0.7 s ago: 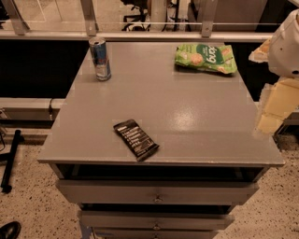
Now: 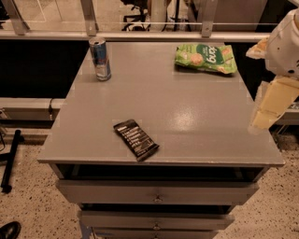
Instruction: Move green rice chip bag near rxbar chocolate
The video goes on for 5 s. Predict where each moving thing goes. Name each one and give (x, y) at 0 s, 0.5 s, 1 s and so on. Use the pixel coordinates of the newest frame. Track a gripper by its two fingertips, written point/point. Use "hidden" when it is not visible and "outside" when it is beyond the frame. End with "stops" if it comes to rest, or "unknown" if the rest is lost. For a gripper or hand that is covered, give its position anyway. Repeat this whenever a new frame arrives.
green rice chip bag: (206, 59) (206, 59) (206, 59) (206, 59) (206, 59) (206, 59) (206, 59) (205, 59) (202, 58) (197, 54) (195, 47)
robot gripper: (253, 132)/(247, 54) (235, 112)/(236, 43) (217, 94)/(223, 34) (202, 79)/(212, 28) (192, 73)/(208, 30) (191, 73)/(209, 35) (191, 73)/(208, 40) (190, 71)/(204, 44) (192, 65)/(198, 49) (187, 59)/(192, 46) (184, 49)/(188, 37)

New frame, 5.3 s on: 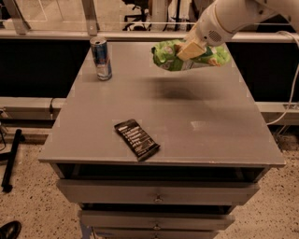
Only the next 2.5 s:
green rice chip bag: (191, 54) (186, 73) (179, 87) (170, 96) (163, 100) (162, 111)
robot gripper: (179, 56)/(183, 43) (175, 76)/(179, 62) (171, 92)/(172, 75) (162, 101)/(163, 83) (155, 105)/(156, 87) (160, 123)/(158, 69)

